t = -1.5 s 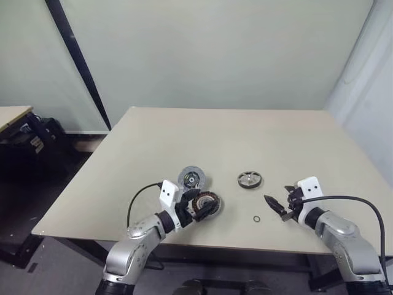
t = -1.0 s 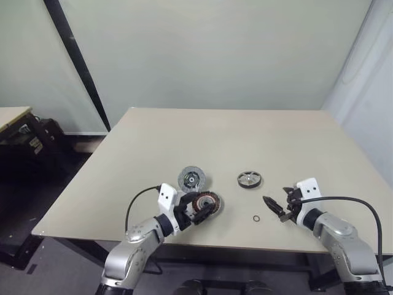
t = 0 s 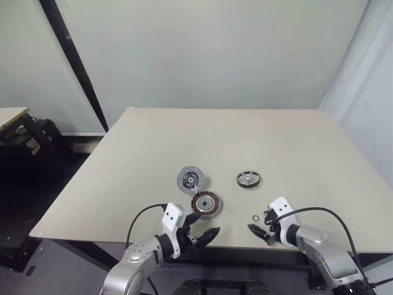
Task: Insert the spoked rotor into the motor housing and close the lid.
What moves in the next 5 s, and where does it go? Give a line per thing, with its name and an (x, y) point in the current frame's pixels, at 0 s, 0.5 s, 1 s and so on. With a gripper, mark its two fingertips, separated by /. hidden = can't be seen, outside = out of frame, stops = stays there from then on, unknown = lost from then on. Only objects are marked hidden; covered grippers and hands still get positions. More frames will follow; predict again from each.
round gray lid: (190, 179) (190, 180) (189, 180) (189, 180) (188, 180) (186, 180) (185, 181) stops
left gripper: (202, 214)/(220, 228) (198, 212)/(217, 226) (195, 211)/(213, 224) (185, 212)/(202, 226) (175, 213)/(191, 227) stops
right gripper: (247, 225)/(264, 213) (244, 216)/(254, 208) (241, 208)/(245, 204) (221, 202)/(223, 199) (201, 203)/(203, 200) (199, 204)/(201, 202) (197, 205)/(199, 202) stops

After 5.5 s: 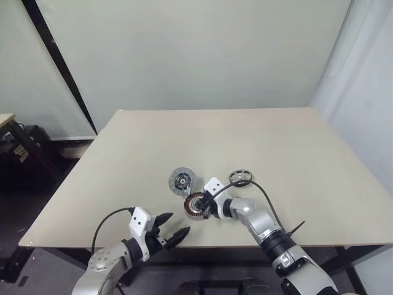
spoked rotor: (241, 178) (240, 178) (240, 178) (240, 178) (240, 178) (239, 178) (233, 177) (213, 179) (200, 191) (196, 198) (194, 202)
left gripper: (173, 213)/(190, 227) (173, 213)/(190, 227) (174, 211)/(191, 225) (174, 208)/(191, 222) (176, 204)/(192, 219) (176, 201)/(193, 217) (174, 203)/(191, 218) (169, 204)/(186, 218) (168, 205)/(185, 219) stops
right gripper: (195, 205)/(196, 203) (191, 207)/(201, 198) (198, 202)/(202, 199) (210, 184)/(224, 178) (238, 168)/(257, 161) (237, 173)/(242, 176) (238, 178)/(240, 181) (221, 179)/(223, 182) (208, 190)/(210, 193) (205, 197)/(207, 200) (200, 201)/(203, 203)

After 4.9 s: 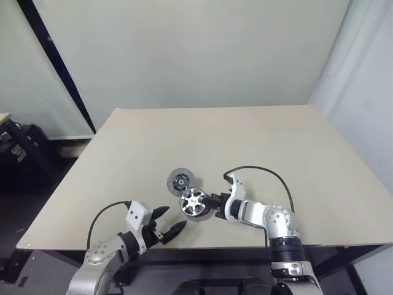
spoked rotor: (194, 202) (196, 203) (198, 203) (198, 204) (198, 205) (198, 205) (198, 205) (198, 205) (198, 205) (200, 202) (204, 202)
round gray lid: (181, 182) (180, 183) (180, 184) (179, 185) (179, 185) (178, 185) (178, 185) (177, 185) (177, 185) (186, 177) (203, 174)
left gripper: (170, 207)/(187, 221) (170, 207)/(187, 221) (170, 207)/(187, 221) (170, 208)/(187, 222) (170, 209)/(184, 219) (172, 208)/(174, 213) (173, 215)/(171, 218) (173, 222)/(171, 226) (173, 220)/(171, 223) stops
right gripper: (201, 200)/(203, 203) (196, 201)/(202, 199) (191, 202)/(201, 195) (195, 205)/(200, 201) (198, 198)/(204, 190) (207, 215)/(214, 205) (207, 223)/(214, 205) (204, 227)/(212, 200) (204, 226)/(212, 199) (203, 225)/(217, 186) (202, 224)/(220, 188)

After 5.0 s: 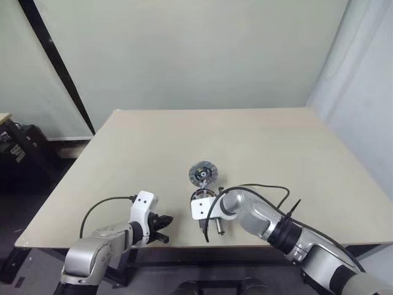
spoked rotor: (204, 202) (196, 214) (196, 209) (196, 205) (191, 203) (189, 205) (189, 205) (188, 205) hidden hidden hidden
motor housing with copper coils: (204, 203) (196, 215) (196, 210) (196, 206) (191, 205) (190, 206) stops
round gray lid: (203, 174) (206, 187) (212, 185) (217, 184) (217, 189) (216, 193) (216, 193) (210, 194) (199, 198) (188, 202) (188, 202)
left gripper: (173, 217)/(171, 221) (175, 216)/(173, 219) (169, 213)/(167, 217) (163, 211)/(161, 214) (163, 209)/(161, 212) (161, 206)/(159, 209) (160, 205)/(159, 209) (160, 206)/(158, 209) (160, 206)/(158, 209) (160, 207)/(158, 210) (163, 222)/(161, 225)
right gripper: (202, 224)/(220, 188) (187, 224)/(204, 203) (186, 217)/(202, 199) (185, 209)/(200, 194) (185, 207)/(195, 191) (192, 183)/(196, 171) (226, 175)/(230, 163) (236, 185)/(241, 172) (216, 194)/(224, 179) (196, 203)/(208, 186) (183, 209)/(195, 189)

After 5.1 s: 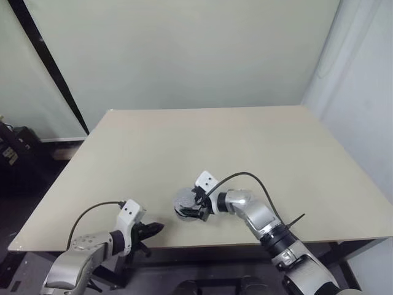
left gripper: (164, 225)/(162, 228) (164, 224)/(162, 227) (163, 226)/(161, 229) (162, 228)/(160, 231) (161, 230)/(160, 233) (161, 230)/(160, 233) (166, 225)/(164, 228) (174, 212)/(173, 215) (181, 214)/(179, 218) (182, 216)/(181, 219) (179, 200)/(177, 203)

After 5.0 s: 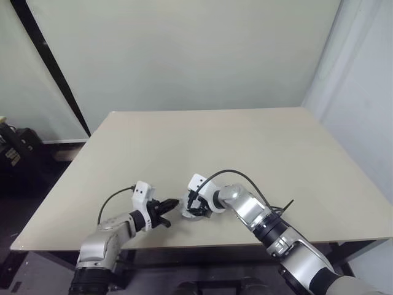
left gripper: (179, 200)/(177, 203) (183, 202)/(181, 206) (184, 203)/(182, 206) (185, 202)/(183, 206) (185, 202)/(184, 205) (183, 202)/(181, 205) (183, 202)/(181, 205) (182, 204)/(181, 207) (182, 203)/(181, 206) (178, 206)/(176, 209) (178, 208)/(176, 211)
right gripper: (187, 211)/(192, 192) (187, 211)/(192, 192) (192, 207)/(198, 196) (200, 201)/(210, 202) (208, 199)/(221, 211) (206, 196)/(217, 210) (201, 196)/(214, 208) (196, 199)/(209, 210) (195, 206)/(200, 209) stops

